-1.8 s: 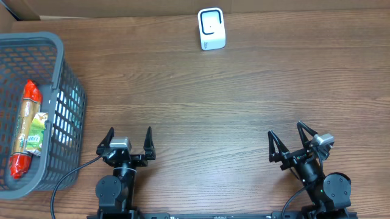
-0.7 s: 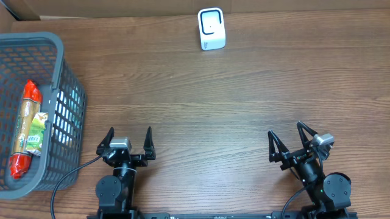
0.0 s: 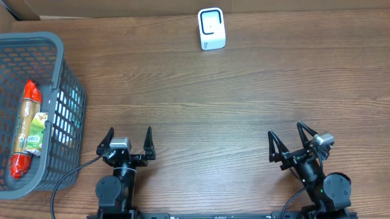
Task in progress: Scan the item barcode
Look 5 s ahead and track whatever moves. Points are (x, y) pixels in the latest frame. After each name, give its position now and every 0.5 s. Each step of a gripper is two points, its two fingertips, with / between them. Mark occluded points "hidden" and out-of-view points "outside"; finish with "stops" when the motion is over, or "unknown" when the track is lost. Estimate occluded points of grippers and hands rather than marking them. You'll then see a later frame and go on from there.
robot's left gripper: (115, 129)/(147, 129) (115, 129)/(147, 129) (115, 129)/(147, 129) (115, 129)/(147, 129) (115, 129)/(147, 129) (114, 129)/(146, 129) (114, 129)/(146, 129) (114, 129)/(146, 129) (116, 130)/(148, 130) (102, 116)/(139, 117) (87, 90)/(130, 90)

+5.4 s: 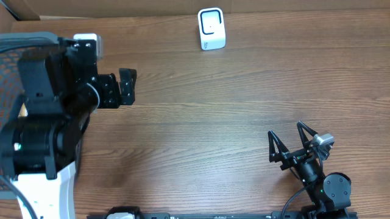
spaghetti pack with orange ends: (25, 128) (25, 128) (25, 128) (25, 128) (25, 128) (25, 128) (26, 128) (22, 120) (10, 102) (48, 75) (119, 78)
green snack pouch: hidden hidden (38, 133) (38, 133) (38, 133) (38, 133) (40, 133) (45, 133) (46, 133) hidden (46, 133)
robot's left gripper: (92, 73)/(133, 73) (42, 45)/(84, 32) outside outside/(19, 84) (5, 105)/(37, 96) (12, 107)/(39, 101) (25, 106)/(26, 106) (15, 87)/(17, 86) outside (3, 26)/(6, 26) (124, 40)/(126, 40)

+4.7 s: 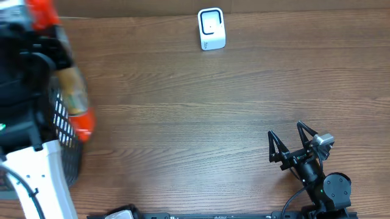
spaghetti pack with orange ends: (63, 64) (156, 86) (213, 110) (232, 114) (234, 119) stops
robot's left gripper: (61, 31)/(63, 31) (155, 55)/(157, 54) (214, 86)/(216, 85) (237, 90)/(238, 90) (230, 95)/(246, 91) (201, 70)/(218, 65) (107, 46)/(134, 38) outside outside/(18, 114) (26, 152)/(46, 130) (36, 157)/(54, 138)

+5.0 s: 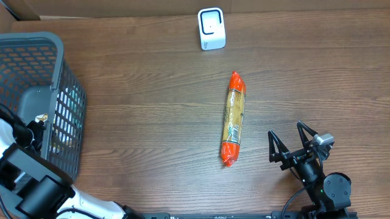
green snack pouch: (46, 133) (44, 130) (42, 128) (41, 127) (40, 126) (39, 123) (14, 101) (74, 82) (165, 100) (199, 120) (203, 123)
robot's left gripper: (36, 157)/(54, 138) (39, 154)/(55, 138) (36, 145)/(56, 130) (28, 131)/(53, 119) (42, 125)/(53, 120) (51, 121)/(52, 120) outside (79, 71)/(81, 70) (178, 94)/(179, 94) (199, 112)/(211, 111) (196, 84)/(212, 83)

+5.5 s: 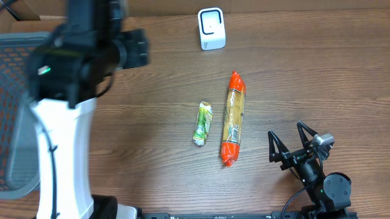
white tube with gold cap: hidden (63, 118) (63, 118) (63, 118) (61, 116) (55, 116) (49, 114) (14, 84) (72, 46) (126, 67) (173, 101)
robot's left gripper: (111, 50)/(138, 45) (2, 90)/(23, 68) (18, 116)/(36, 94) (46, 128)/(65, 113) (53, 132)/(72, 121) (65, 132)/(71, 129) (68, 132)/(69, 131) (11, 91)/(12, 90) (74, 53)/(75, 53) (159, 90)/(160, 90) (180, 116)/(181, 116)

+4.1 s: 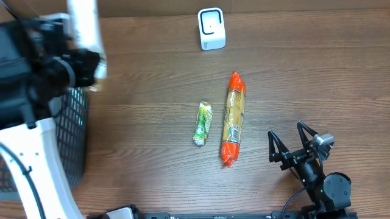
white tube with gold cap: (88, 39) (135, 74) (182, 108) (186, 118) stops
robot's left gripper: (99, 60)/(100, 60) (164, 95)/(165, 95) (181, 120)/(182, 120) (181, 126)/(195, 125) (181, 98)/(200, 97) (129, 35)/(160, 33) (16, 64)/(46, 44) (1, 92)/(26, 68) (35, 101)/(57, 86) (48, 102)/(68, 92) (58, 107)/(77, 100)

